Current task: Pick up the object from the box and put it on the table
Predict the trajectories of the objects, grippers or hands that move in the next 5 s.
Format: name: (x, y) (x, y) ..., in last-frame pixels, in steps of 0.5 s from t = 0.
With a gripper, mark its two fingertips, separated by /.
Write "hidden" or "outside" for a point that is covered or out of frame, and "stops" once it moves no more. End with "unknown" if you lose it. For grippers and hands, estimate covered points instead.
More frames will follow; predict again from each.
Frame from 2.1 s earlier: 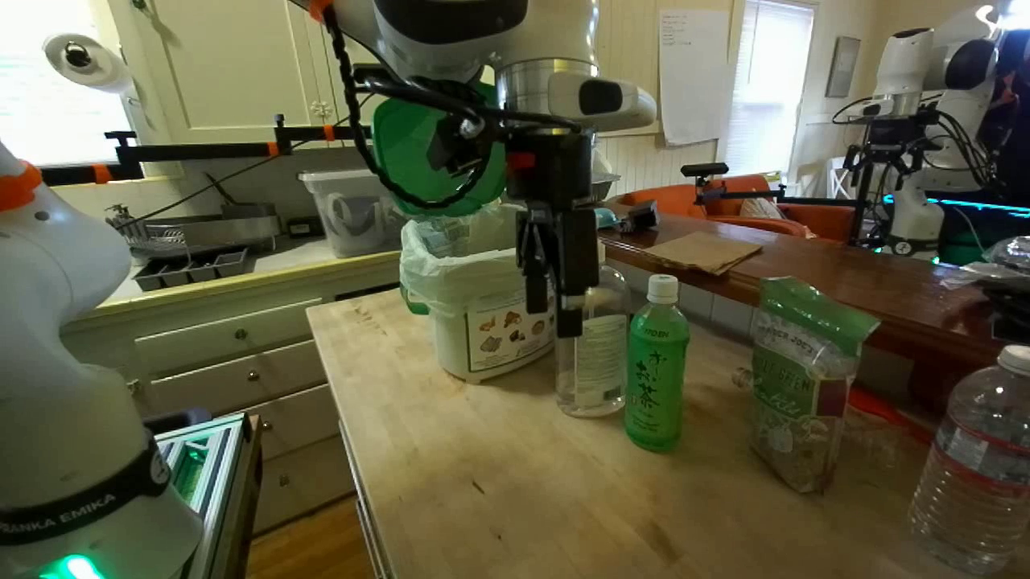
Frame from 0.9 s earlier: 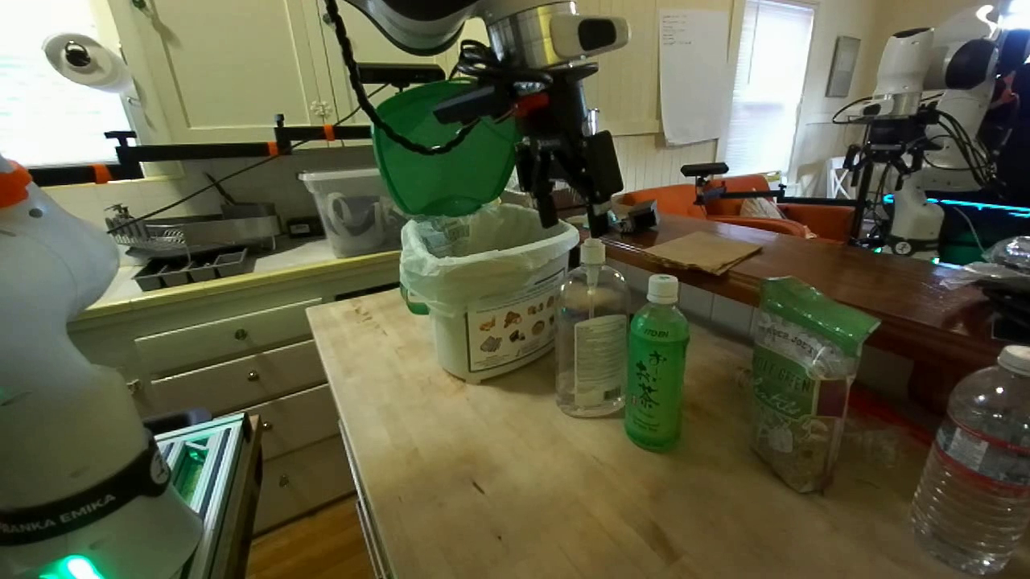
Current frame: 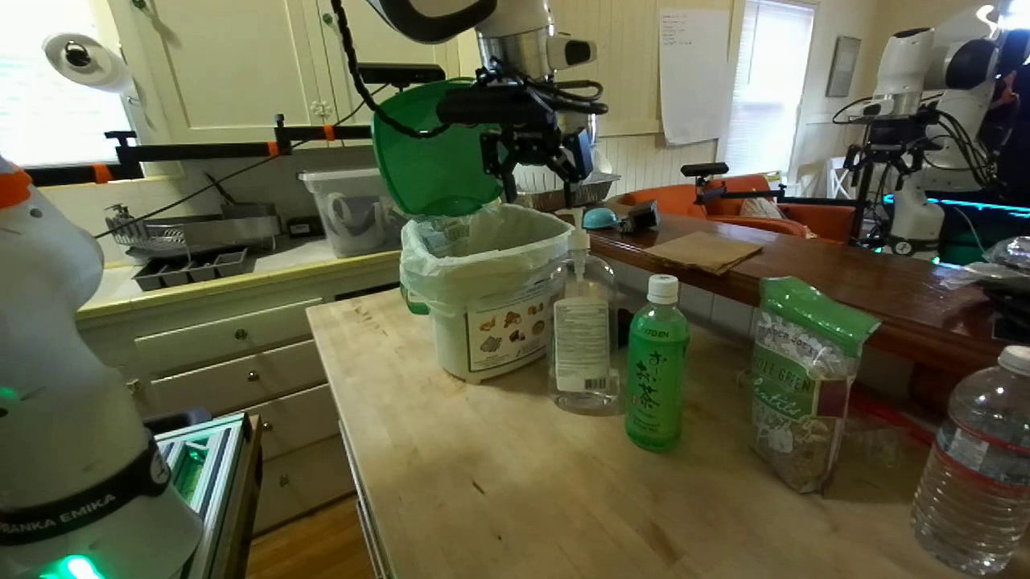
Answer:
gripper: (569, 206)/(515, 202) (576, 206)/(520, 203) (582, 202)/(523, 205) (567, 201)/(509, 204) (533, 219)/(477, 217) (530, 226)/(475, 223) (523, 235)/(470, 229) (517, 254)/(467, 242) (526, 258)/(478, 248) (522, 262)/(474, 256) (511, 281)/(463, 278)

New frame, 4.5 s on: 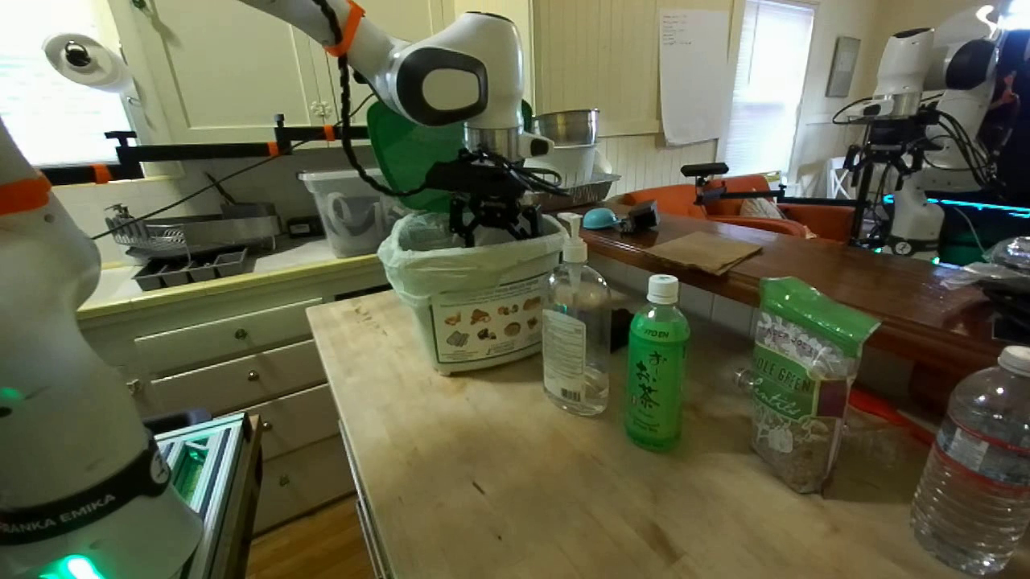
brown paper bag: hidden hidden hidden hidden hidden hidden hidden hidden (517, 257) (519, 247) (521, 234)
crumpled light blue wrapper: hidden hidden hidden hidden hidden hidden hidden (539, 238) (557, 219) (567, 199) (571, 181)
white compost bin with green lid: (467, 246) (467, 246) (467, 246) (467, 246) (467, 246) (467, 246) (472, 246) (486, 245) (494, 243) stops
gripper: (521, 264)/(473, 257) (511, 282)/(462, 279) (513, 294)/(464, 293) (512, 302)/(463, 301) (509, 312)/(465, 311) (499, 314)/(482, 314) (504, 306)/(496, 306) (520, 277)/(512, 277) (537, 244)/(530, 244) (545, 222)/(537, 222) (549, 207)/(542, 207)

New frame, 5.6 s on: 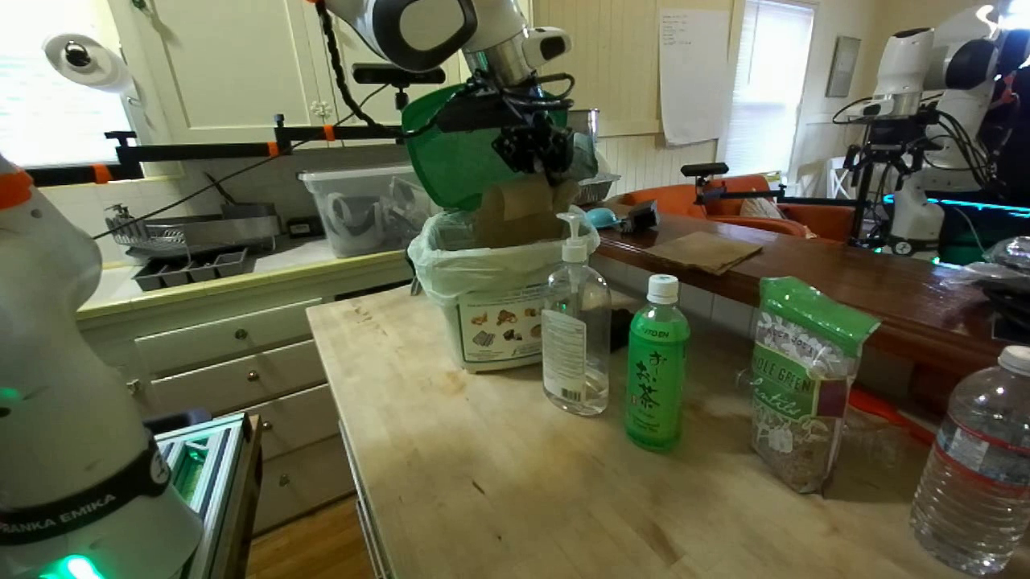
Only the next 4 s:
brown paper bag: (525, 217) (532, 181) (513, 152) (465, 174) (429, 269) (430, 353) (456, 416) (455, 455) (453, 493)
crumpled light blue wrapper: (576, 159) (587, 118) (581, 86) (554, 123) (533, 246) (536, 347) (564, 406) (571, 427) (578, 448)
gripper: (552, 189)/(545, 189) (561, 155)/(554, 156) (549, 123)/(541, 123) (508, 155)/(501, 153) (473, 273)/(469, 268) (475, 371)/(472, 363) (518, 424)/(516, 415) (540, 430)/(534, 394) (549, 412)/(543, 363)

